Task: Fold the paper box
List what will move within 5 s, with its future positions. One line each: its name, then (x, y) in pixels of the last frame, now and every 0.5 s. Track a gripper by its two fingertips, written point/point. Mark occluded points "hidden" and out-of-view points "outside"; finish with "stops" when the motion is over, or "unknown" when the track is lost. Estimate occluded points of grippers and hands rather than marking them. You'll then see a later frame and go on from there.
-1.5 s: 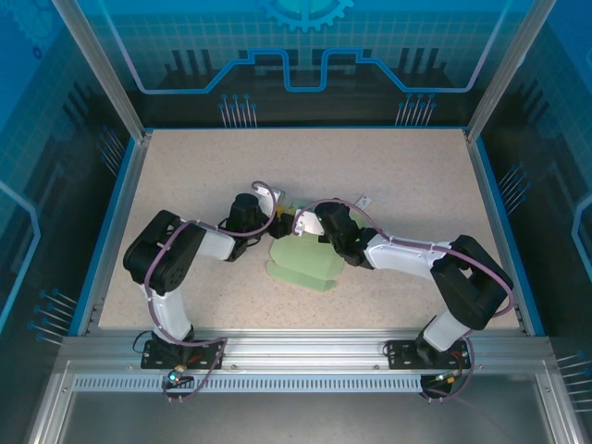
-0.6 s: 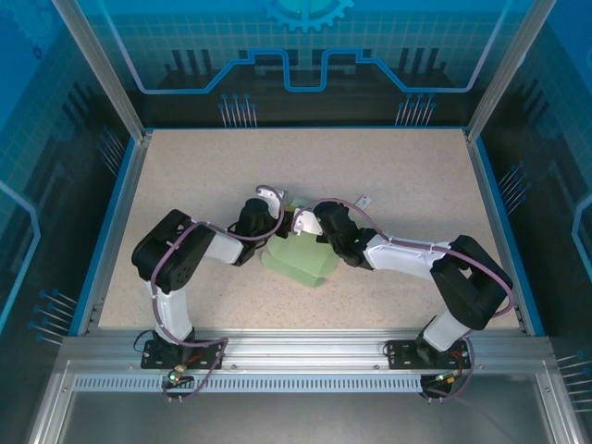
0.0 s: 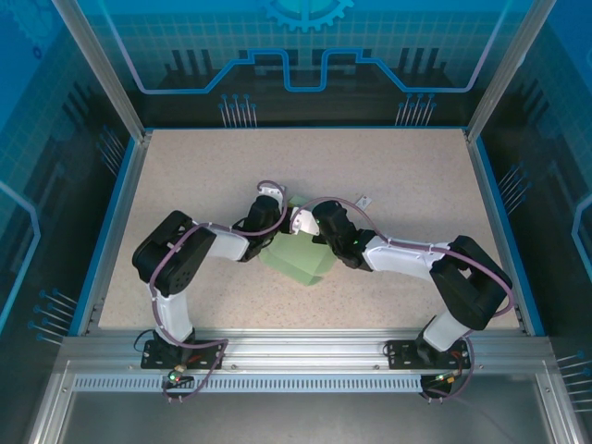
robot's left gripper: (287, 209)/(291, 210) (280, 212)/(290, 214) (277, 209)/(290, 212) (278, 207)/(292, 210) (276, 207)/(293, 211) (281, 208)/(289, 210) (282, 208)/(288, 209) (273, 206)/(290, 210) (257, 193)/(277, 194) (274, 189)/(291, 188) (284, 198)/(295, 196)

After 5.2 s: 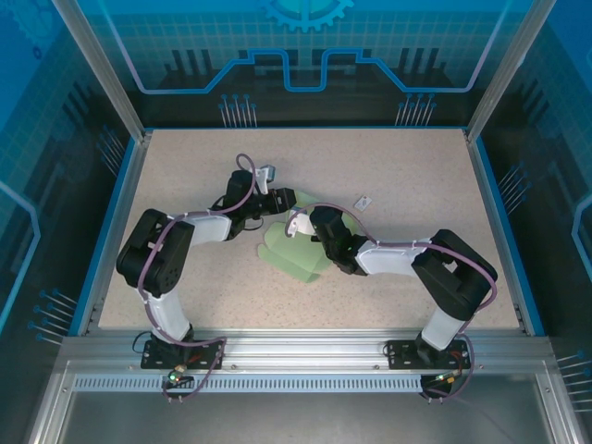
light green paper box: (306, 234) (306, 234) (306, 235) (307, 240) (306, 241) (306, 241) (306, 241) (305, 241) (300, 241) (296, 240) (294, 240)
robot's left gripper: (287, 198)/(295, 196) (290, 199)/(295, 197) (286, 200)/(295, 197) (270, 205)/(283, 204) (282, 216)/(295, 220) (290, 213)/(299, 217) (295, 210)/(301, 213) (296, 210)/(299, 212) (294, 212)/(296, 213) (280, 212)/(283, 212) (274, 214)/(277, 215)
robot's right gripper: (319, 206)/(319, 206) (320, 208)/(320, 208) (320, 209)/(320, 208) (322, 209)/(322, 209) (324, 210)/(324, 210) (324, 210)/(324, 209) (325, 210)/(325, 210) (325, 210)/(325, 209) (323, 214)/(328, 203) (324, 209)/(337, 193) (320, 213)/(335, 203)

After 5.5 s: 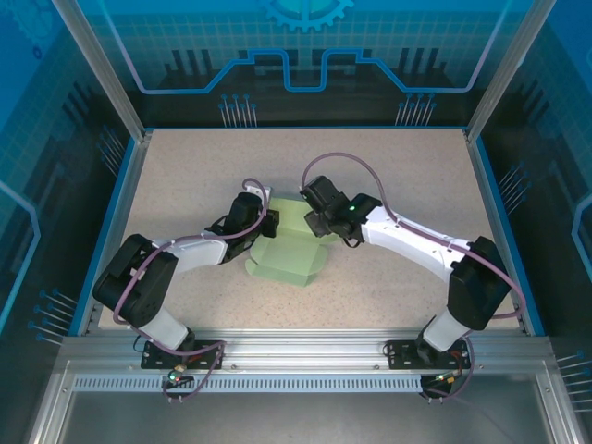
robot's right gripper: (316, 220)/(330, 211) (302, 216)/(316, 210) (314, 230)/(329, 224) (321, 243)/(338, 239) (319, 243)/(337, 240) (313, 236)/(329, 233) (300, 238)/(316, 233) (308, 236)/(323, 228) (353, 212)/(371, 206) (353, 230)/(367, 229) (329, 231)/(340, 227)

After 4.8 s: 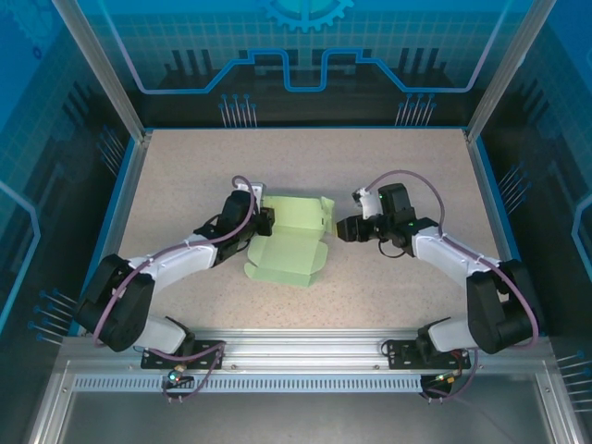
light green paper box: (291, 240) (291, 243) (292, 246) (295, 247) (297, 246) (299, 246) (303, 242) (307, 242) (308, 243) (301, 247) (294, 250)
robot's left gripper: (268, 212)/(271, 212) (266, 216)/(269, 217) (266, 216)/(269, 217) (268, 222)/(271, 222) stops
robot's right gripper: (336, 228)/(348, 225) (329, 227)/(340, 222) (325, 225)/(334, 219) (329, 225)/(340, 219) (324, 227)/(333, 220) (319, 227)/(327, 220) (323, 216)/(329, 213) (328, 212)/(331, 211) (329, 214)/(333, 212) (321, 214)/(334, 208) (312, 210)/(331, 202)

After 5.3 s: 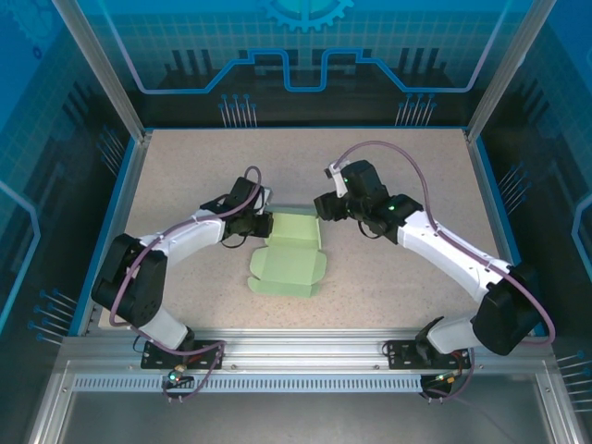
light green paper box: (290, 253) (283, 260) (284, 256) (286, 253) (288, 249) (294, 239) (300, 230) (304, 224) (304, 225) (304, 222) (304, 218)
robot's left gripper: (266, 226)/(268, 226) (264, 234)/(266, 235) (267, 233)/(273, 235) (268, 231)/(281, 236) (260, 232)/(277, 238) (244, 226)/(263, 230) (239, 221)/(260, 223) (245, 226)/(267, 225) (263, 229)/(278, 223) (254, 233)/(271, 225) (269, 243)/(280, 236)
robot's right gripper: (321, 201)/(340, 193) (329, 213)/(348, 205) (333, 216)/(352, 208) (332, 222)/(351, 212) (305, 235)/(325, 217) (306, 227)/(320, 215) (323, 216)/(334, 215) (328, 223)/(341, 224) stops

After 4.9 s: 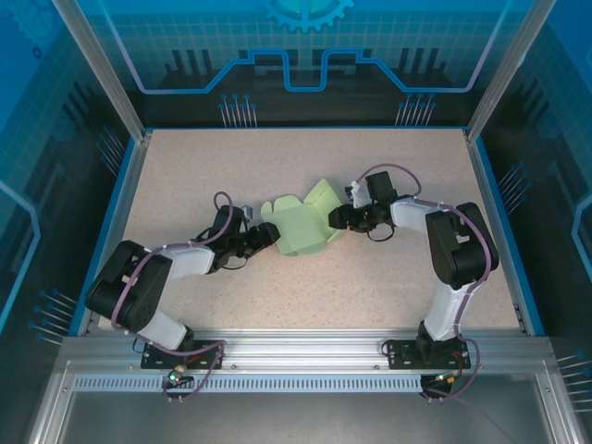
light green paper box: (304, 218) (304, 218) (302, 221) (278, 222) (276, 222) (273, 221) (272, 221) (275, 224) (275, 229) stops
robot's left gripper: (264, 243)/(278, 234) (277, 232)/(281, 230) (270, 223)/(271, 222) (250, 216)/(250, 216) (247, 212)/(248, 212) (247, 212)/(248, 212) (247, 212)/(248, 212) (250, 210)/(251, 210) (253, 209)/(261, 210) (249, 200)/(264, 202) (227, 200)/(248, 201)
robot's right gripper: (328, 223)/(340, 225) (328, 223)/(341, 225) (331, 214)/(349, 215) (345, 195)/(368, 193) (350, 202)/(374, 193) (349, 207)/(370, 196) (353, 211)/(366, 203) (348, 211)/(360, 204) (320, 222)/(331, 212) (291, 241)/(300, 230) (282, 249)/(294, 231)

